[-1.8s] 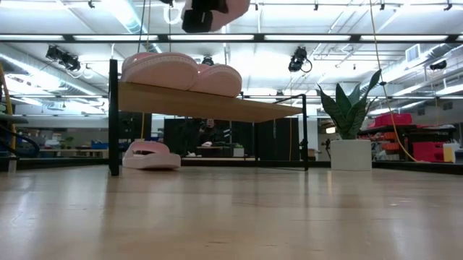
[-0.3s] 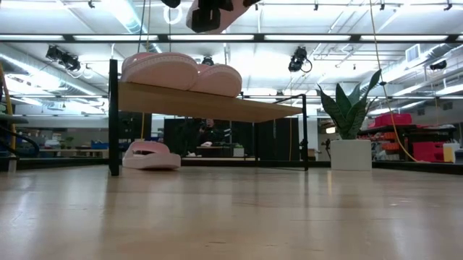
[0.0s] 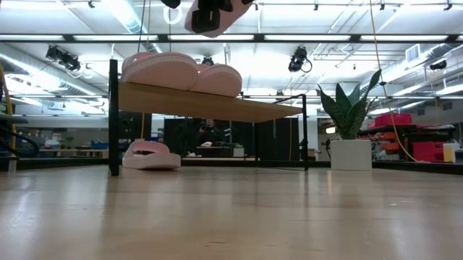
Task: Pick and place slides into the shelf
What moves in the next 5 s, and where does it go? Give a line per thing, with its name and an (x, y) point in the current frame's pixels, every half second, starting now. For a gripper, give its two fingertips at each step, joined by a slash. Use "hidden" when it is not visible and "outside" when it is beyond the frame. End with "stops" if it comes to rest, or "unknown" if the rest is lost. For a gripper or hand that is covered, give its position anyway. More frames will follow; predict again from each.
pink slide sandal: (218, 7) (218, 15) (220, 20) (222, 41) (224, 62) (226, 82) (228, 82) (230, 85) (232, 86) (236, 87) (237, 92)
robot's left gripper: (231, 7)/outside (231, 10)/outside (229, 5)/outside (231, 1)/outside outside outside outside outside stops
robot's right gripper: (243, 4)/outside (244, 10)/(241, 7) (245, 10)/(243, 7) (258, 29)/(256, 27) (256, 34)/(253, 33) (243, 60)/(241, 59) (246, 65)/(243, 64) (249, 73)/(245, 73) (249, 80)/(245, 80) (256, 83)/(251, 83) (264, 94)/(256, 96)

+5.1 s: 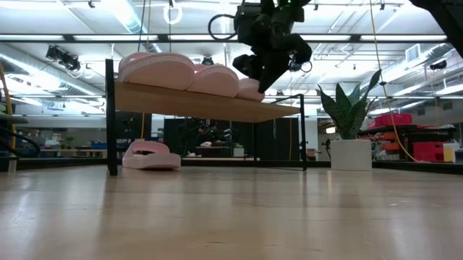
robot's left gripper: outside outside outside (164, 23)/(176, 5) (157, 60)/(170, 48) (143, 97)/(158, 88) (130, 123)/(147, 116) (121, 134)/(139, 130) (119, 145)/(137, 142) (130, 159)/(147, 154) (129, 164)/(145, 159)
robot's right gripper: (265, 96)/(256, 98) (264, 86)/(251, 89) (270, 71)/(256, 72) (278, 19)/(275, 29) outside/(279, 14) outside/(281, 14) outside/(280, 8) (281, 10)/(280, 26) (281, 13)/(280, 29) (273, 7)/(276, 26) (269, 9)/(274, 27)

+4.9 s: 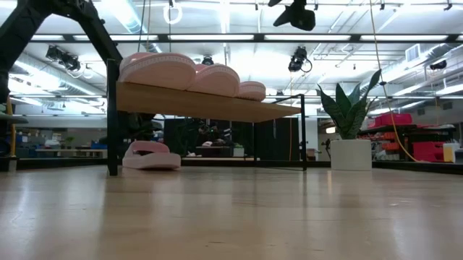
pink slide sandal: (150, 157) (151, 157) (151, 157) (165, 148) hidden hidden hidden (225, 57) (241, 52) (255, 62) (264, 71)
robot's left gripper: (128, 164)/(145, 159) (132, 164)/(141, 161) (135, 161)/(137, 161) (146, 139)/(148, 138) (161, 110)/(162, 109) (170, 83)/(172, 82) (179, 62)/(180, 61) (200, 49)/(200, 47) (217, 40)/(218, 38) (229, 58)/(229, 56) (239, 67)/(239, 66)
robot's right gripper: (269, 7)/(274, 26) (269, 15)/(275, 30) (269, 15)/(274, 30) (269, 15)/(274, 30) (269, 15)/(274, 30) (270, 15)/(274, 29) (273, 17)/(277, 31) (282, 22)/(286, 34) stops

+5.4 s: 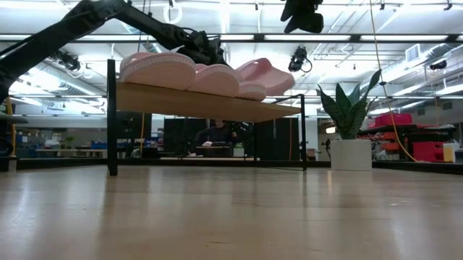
pink slide sandal: (262, 79) (261, 90) (259, 95) (257, 98) (254, 101) (257, 101) (258, 100) (264, 100) stops
robot's left gripper: (237, 74)/(237, 73) (234, 94)/(234, 92) (221, 100)/(222, 99) (226, 99)/(227, 97) (222, 107)/(223, 105) (223, 110)/(227, 102) (224, 110)/(228, 102) (226, 110)/(229, 101) (224, 111)/(228, 102) (216, 104)/(221, 93) (230, 73)/(234, 65)

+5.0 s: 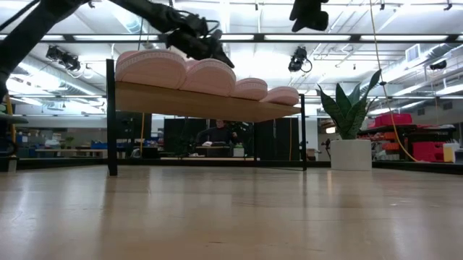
robot's left gripper: (230, 73)/(234, 65) (242, 60)/(245, 52) (221, 24)/(222, 15) (181, 0)/outside outside outside outside outside outside (107, 7)/(107, 7) (111, 51)/(111, 51)
robot's right gripper: (291, 21)/(293, 32) (308, 14)/(309, 23) (314, 14)/(314, 22) (311, 15)/(311, 24) stops

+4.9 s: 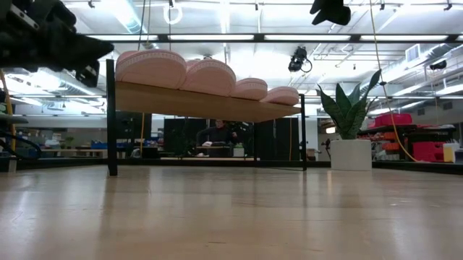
robot's left gripper: (111, 47)/(111, 47) (112, 56)/(111, 55) stops
robot's right gripper: (310, 14)/(312, 25) (312, 15)/(314, 24) (335, 6)/(335, 6) (324, 15)/(324, 15) (316, 40)/(316, 40) (327, 9)/(327, 9) (346, 19)/(346, 19) outside (371, 5)/(371, 5) (368, 9)/(368, 9) (359, 49)/(359, 49)

